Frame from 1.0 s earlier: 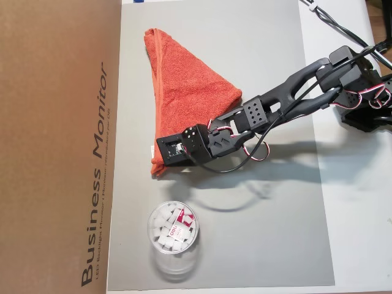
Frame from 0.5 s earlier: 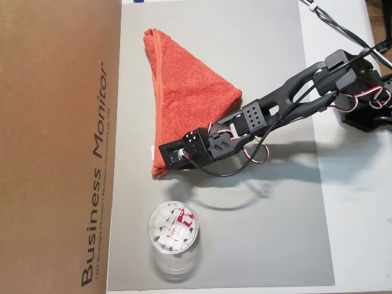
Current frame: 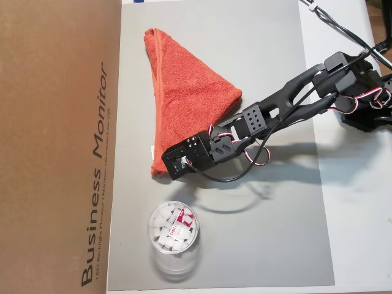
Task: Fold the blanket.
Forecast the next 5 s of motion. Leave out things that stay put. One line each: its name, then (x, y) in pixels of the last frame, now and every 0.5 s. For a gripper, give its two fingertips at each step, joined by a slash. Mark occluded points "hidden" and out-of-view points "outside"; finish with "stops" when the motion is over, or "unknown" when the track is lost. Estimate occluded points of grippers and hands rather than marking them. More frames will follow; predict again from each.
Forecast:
gripper: (167, 170)/(161, 159) (167, 169)/(161, 159) (163, 173)/(156, 163) (158, 168)/(151, 156) (165, 155)/(159, 141) (173, 116)/(170, 101) (184, 71)/(184, 58) (207, 40)/(207, 39) (221, 43)/(221, 43) (242, 60)/(242, 60) (256, 76)/(256, 76)

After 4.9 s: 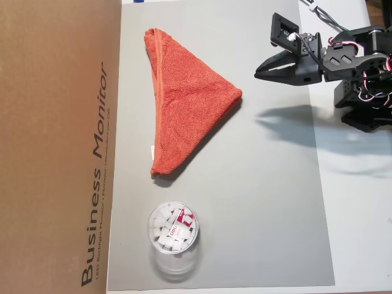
gripper: (255, 73)/(255, 73) (258, 79)/(258, 79) (259, 86)/(259, 86) (268, 96)/(268, 96) (285, 106)/(285, 106) (288, 106)/(288, 106) stops

